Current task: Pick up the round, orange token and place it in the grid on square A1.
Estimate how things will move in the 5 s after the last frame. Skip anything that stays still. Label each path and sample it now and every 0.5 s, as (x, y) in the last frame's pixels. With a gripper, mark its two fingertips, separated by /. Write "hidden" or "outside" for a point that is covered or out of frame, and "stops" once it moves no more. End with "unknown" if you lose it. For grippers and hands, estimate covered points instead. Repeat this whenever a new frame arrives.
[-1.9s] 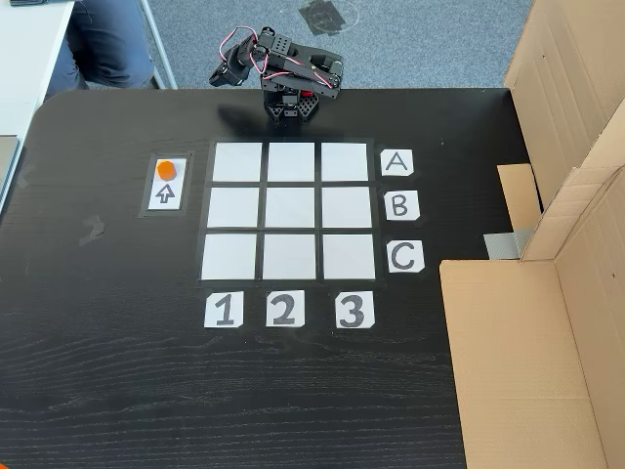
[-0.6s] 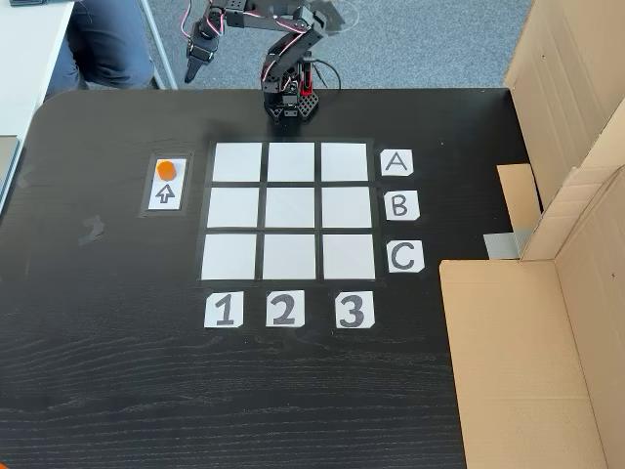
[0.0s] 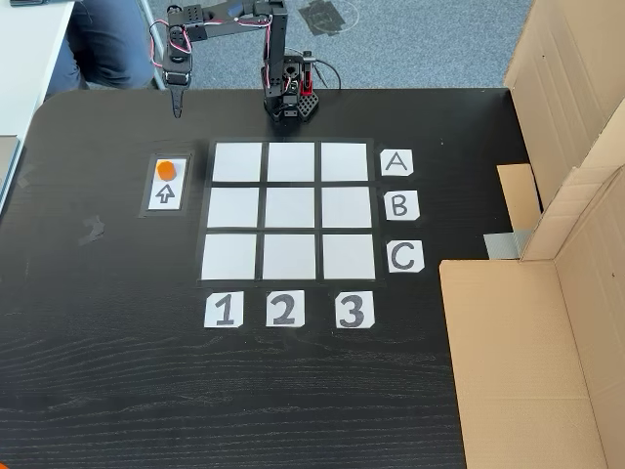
round orange token: (166, 170) (166, 170) (166, 170) (166, 170) (166, 170) (166, 170) (154, 156) (159, 134) (185, 110) (203, 125) (221, 140)
gripper: (179, 99)/(178, 116) (159, 124)/(157, 143) (156, 150)/(156, 170) (164, 160)/(165, 181) (168, 163)/(169, 185) (168, 166)/(169, 179) (169, 165)/(169, 175) (149, 125)/(149, 135) (196, 107)/(199, 116) (229, 129)/(234, 137) (231, 145)/(237, 154)

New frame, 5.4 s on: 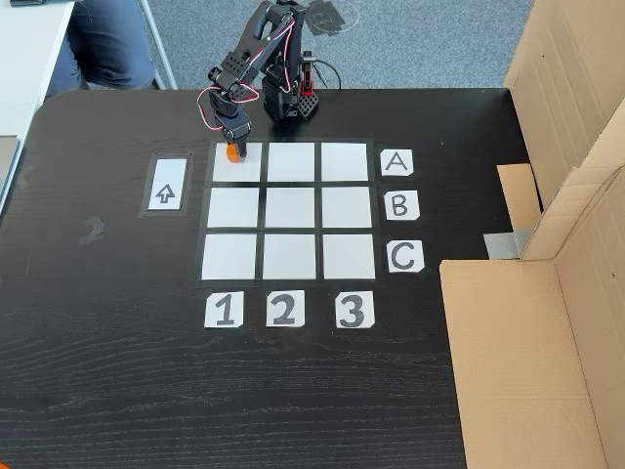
gripper: (233, 151)/(240, 159) (234, 151)/(241, 159) (234, 152)/(242, 161) (234, 153)/(248, 170) (202, 146)/(212, 165) (148, 83)/(150, 101) (174, 42)/(167, 59) (206, 69)/(199, 83) (211, 84)/(205, 96) (214, 88)/(211, 95) (213, 86)/(210, 92)

